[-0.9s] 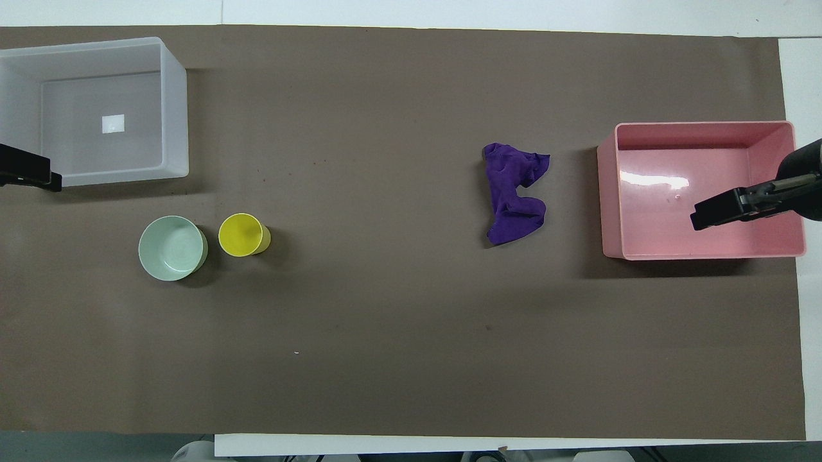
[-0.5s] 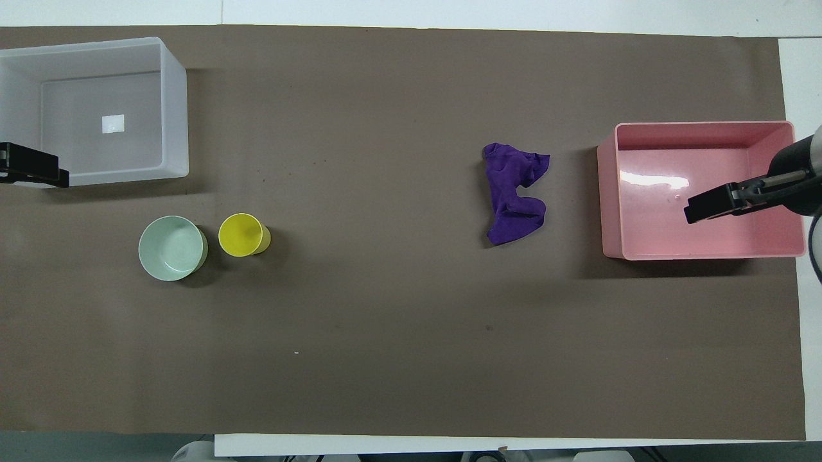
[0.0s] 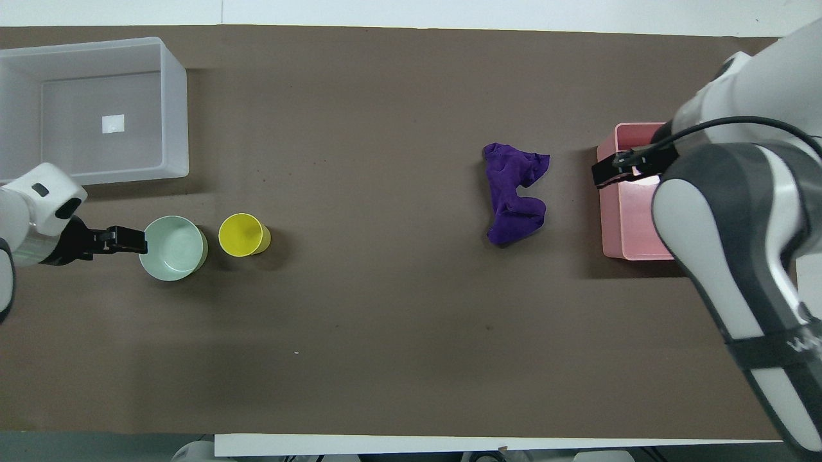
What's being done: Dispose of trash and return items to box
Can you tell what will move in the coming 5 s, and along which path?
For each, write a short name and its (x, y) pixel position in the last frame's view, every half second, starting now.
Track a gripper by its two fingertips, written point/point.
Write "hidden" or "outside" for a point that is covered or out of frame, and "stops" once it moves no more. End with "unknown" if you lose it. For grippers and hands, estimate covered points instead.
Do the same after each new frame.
mint green bowl: (173, 248) (180, 246) (147, 209) (95, 145) (124, 122) stops
yellow cup: (244, 235) (244, 235) (244, 235) (244, 235) (244, 235) (244, 235) (244, 235) (244, 234) (220, 204) (107, 129) (98, 112)
purple cloth: (515, 193) (515, 193) (515, 193) (519, 190) (535, 180) (619, 183) (697, 201) (671, 207) (658, 208) stops
robot's left gripper: (140, 246)/(89, 252) (168, 251)/(152, 254) (114, 222)/(112, 223) (59, 148)/(58, 149) (104, 133)/(100, 135) (100, 126)/(56, 140) (209, 213)/(161, 227) (237, 239)/(208, 248) (200, 211)/(199, 211) (64, 134)/(63, 135) (75, 122)/(74, 123)
robot's right gripper: (655, 173)/(599, 181) (549, 171)/(501, 175) (522, 182)/(482, 186) (508, 184)/(503, 184) (532, 172)/(528, 172) (619, 172)/(614, 172) (697, 191)/(693, 192) (673, 199)/(668, 200) (688, 195)/(654, 197) (712, 183)/(658, 190) (760, 191)/(696, 199)

